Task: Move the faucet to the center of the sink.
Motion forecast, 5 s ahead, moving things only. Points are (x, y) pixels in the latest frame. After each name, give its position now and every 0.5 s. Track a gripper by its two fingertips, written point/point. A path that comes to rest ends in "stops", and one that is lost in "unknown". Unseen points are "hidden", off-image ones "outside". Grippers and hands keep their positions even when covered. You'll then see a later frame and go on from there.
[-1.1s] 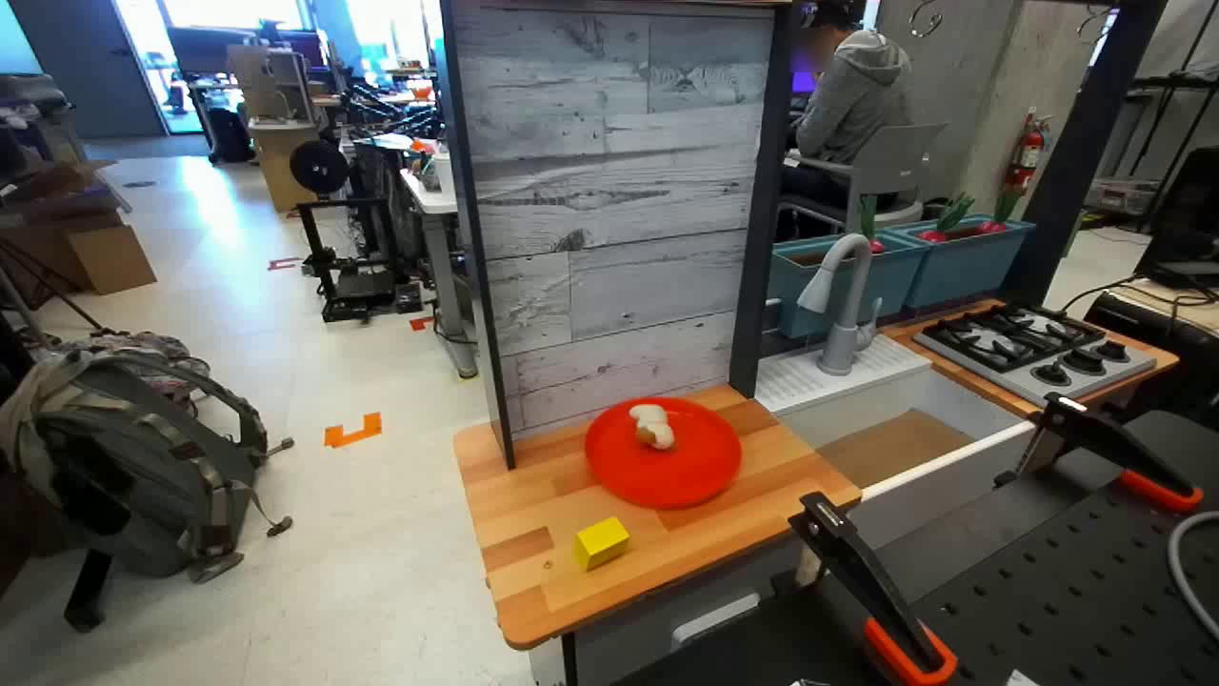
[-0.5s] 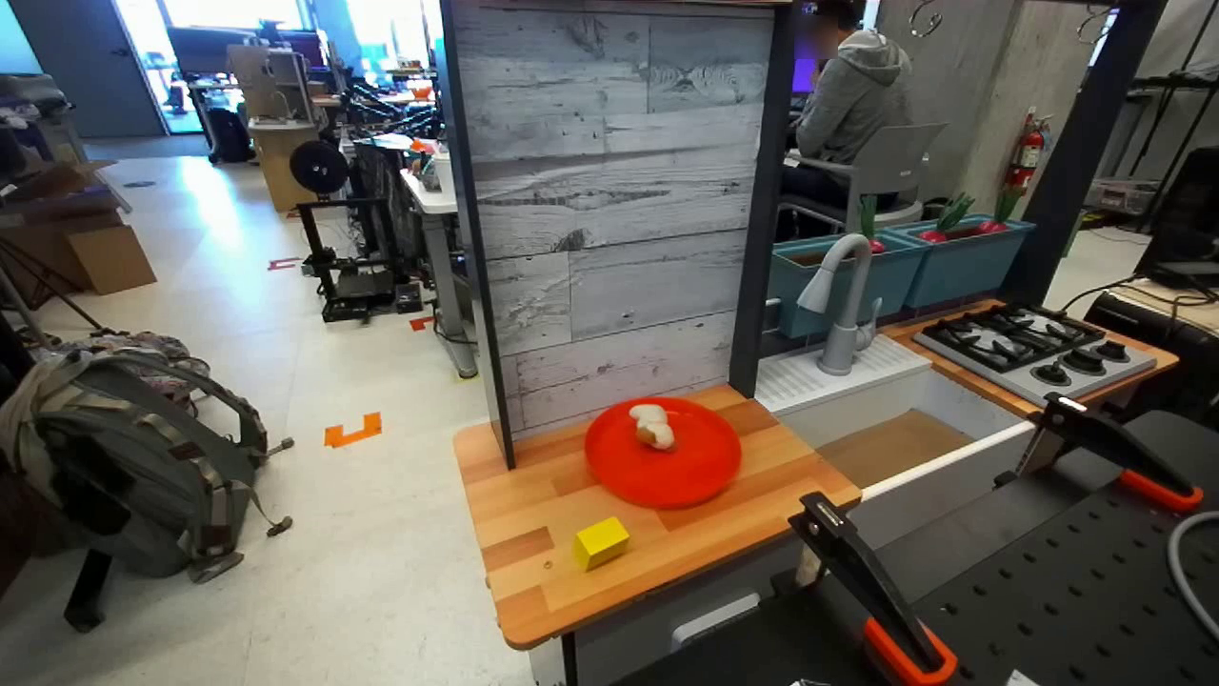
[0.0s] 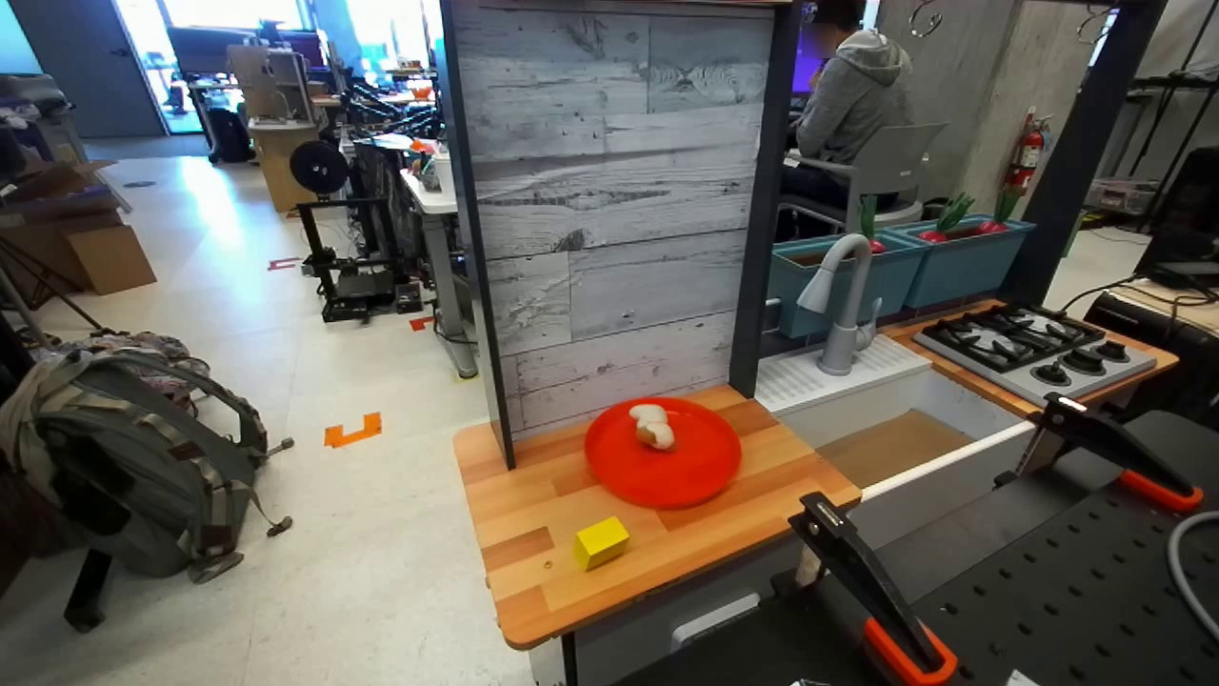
gripper: outside outside (921, 124)/(824, 100) (931, 174)/(846, 144) (922, 215)/(849, 182) (898, 253)/(834, 222) (876, 268)/(816, 237) (851, 271)/(816, 252) (839, 270)/(824, 262) (853, 273)/(836, 265) (877, 276)/(859, 270)

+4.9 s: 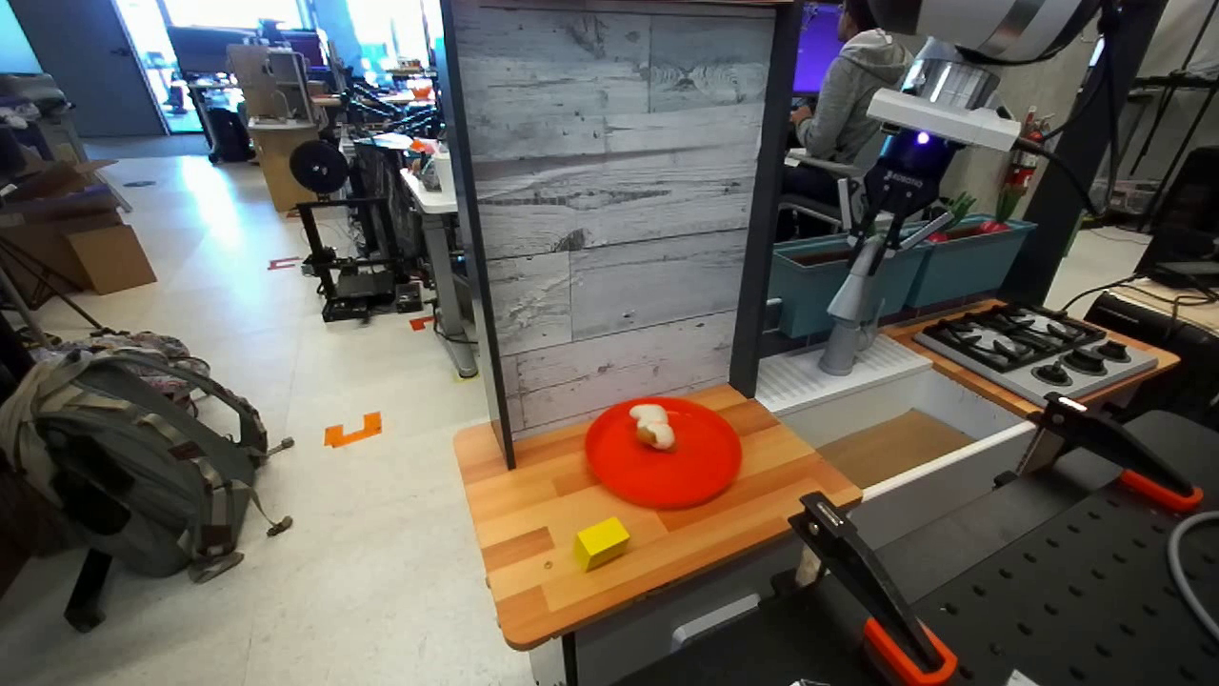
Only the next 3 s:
gripper: (871, 275)/(853, 269) (893, 275)/(874, 271) (902, 274)/(883, 272) (908, 274)/(889, 273) (912, 274)/(893, 273) (953, 264)/(897, 262) (1033, 215)/(961, 218)

